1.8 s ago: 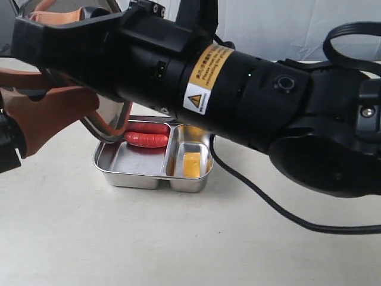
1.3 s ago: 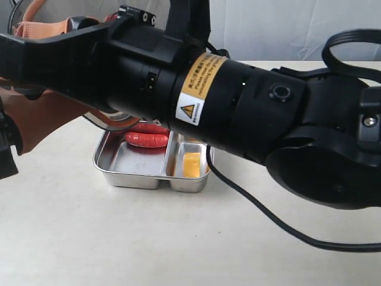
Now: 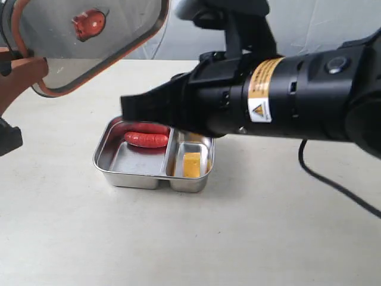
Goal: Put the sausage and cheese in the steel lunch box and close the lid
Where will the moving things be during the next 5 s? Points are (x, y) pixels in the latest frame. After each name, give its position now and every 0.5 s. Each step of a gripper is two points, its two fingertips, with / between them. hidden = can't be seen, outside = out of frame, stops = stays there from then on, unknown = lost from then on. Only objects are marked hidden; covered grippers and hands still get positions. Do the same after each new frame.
tinted lid with orange valve: (86, 25) (42, 21) (33, 72) (30, 121) (43, 142) (49, 141) (51, 137) (55, 131) (87, 107) (149, 99) (178, 114)
robot's left gripper: (34, 54)/(45, 62) outside outside outside outside outside outside outside outside outside outside
robot's right gripper: (153, 104)/(153, 104) (252, 95)/(252, 95) (232, 65)/(232, 65) (216, 70)/(216, 70) (148, 76)/(176, 123) (95, 96)/(122, 138) (94, 99)/(101, 111) (100, 93)/(108, 103) (117, 79)/(126, 86) (167, 40)/(174, 47) (202, 109)/(208, 115)

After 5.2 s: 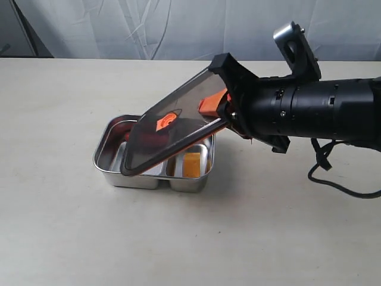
tinted lid with orange valve: (178, 122) (122, 101) (93, 98) (91, 96) (95, 99) (97, 101) (97, 105) (93, 121) (88, 130) (67, 109) (59, 106)
robot's left gripper: outside (14, 125)/(39, 164) (26, 125)/(45, 161) (19, 120)/(31, 143) (20, 121)/(30, 144) (21, 123)/(32, 147) (23, 126)/(33, 150) (21, 123)/(30, 144) (23, 129)/(29, 145) (6, 112)/(11, 125) outside
robot's right gripper: (200, 106)/(206, 113) (152, 80)/(158, 89) (111, 75)/(118, 86) (95, 110)/(105, 120) (112, 120)/(124, 128) (117, 125)/(131, 135) (124, 135)/(141, 143) (120, 130)/(154, 145) (119, 156)/(184, 166) (118, 193)/(186, 183) (115, 190)/(183, 181)

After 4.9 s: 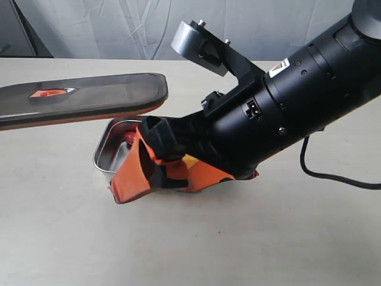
tinted lid with orange valve: (60, 101) (56, 126) (52, 151) (48, 175) (43, 157) (53, 151) (73, 140) (103, 126) (122, 121) (141, 117) (140, 110)
robot's left gripper: outside outside outside outside outside outside outside outside outside outside/(31, 107) outside/(27, 97)
robot's right gripper: (117, 191)/(185, 181) (90, 203)/(167, 202) (70, 158)/(148, 192) (93, 125)/(159, 169) (112, 122)/(130, 134) (112, 106)/(125, 116) (124, 86)/(133, 92) (149, 47)/(157, 54) (179, 76)/(186, 82) (174, 91)/(180, 96) (169, 84)/(175, 89)

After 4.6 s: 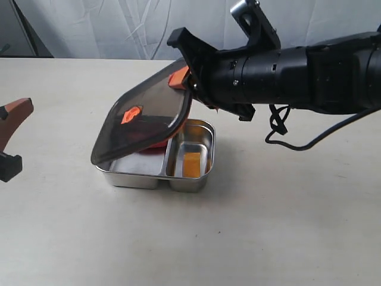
tinted lid with orange valve: (145, 116) (139, 109) (133, 102) (135, 110) (140, 120) (141, 123) (143, 126) (147, 130) (152, 134) (157, 140) (158, 141)
robot's left gripper: outside/(31, 104) outside/(27, 97) stops
robot's right gripper: (170, 80)/(176, 86) (167, 89)/(174, 95) (166, 84)/(172, 89) (160, 80)/(166, 86) (162, 90)/(169, 94) (168, 94)/(175, 97) (174, 101)/(182, 104) (186, 112)/(197, 114) (189, 115)/(201, 117) (191, 135)/(217, 136) (194, 138)/(219, 137)

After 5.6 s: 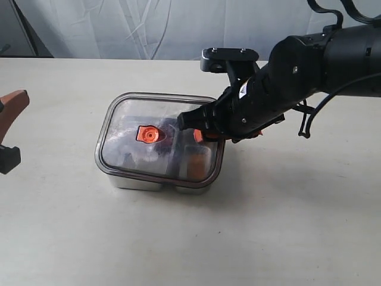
robot's left gripper: outside/(27, 96) outside/(29, 99) outside/(29, 100) (13, 91)/(16, 92) (118, 121)/(118, 122) (131, 140)/(131, 140) (132, 137)/(132, 137) (119, 76)/(119, 77) (38, 64)/(38, 64) outside outside
robot's right gripper: (198, 137)/(223, 134) (198, 135)/(223, 131) (197, 139)/(228, 132) (216, 123)/(219, 122) (211, 132)/(211, 132) (209, 149)/(209, 149) (209, 156)/(209, 156) (211, 110)/(211, 110) (244, 111)/(244, 111) (262, 158)/(262, 158) (262, 158)/(262, 158)

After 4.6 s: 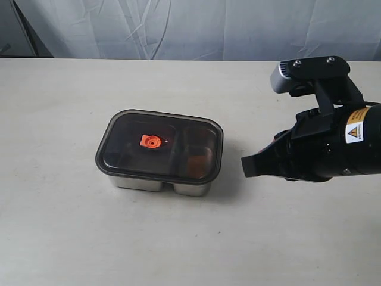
robot's right gripper: (262, 158)/(262, 158) (262, 158)/(262, 158) (259, 152)/(259, 152) (258, 151)/(258, 151) (258, 151)/(258, 151) (309, 83)/(309, 83) outside outside outside stops

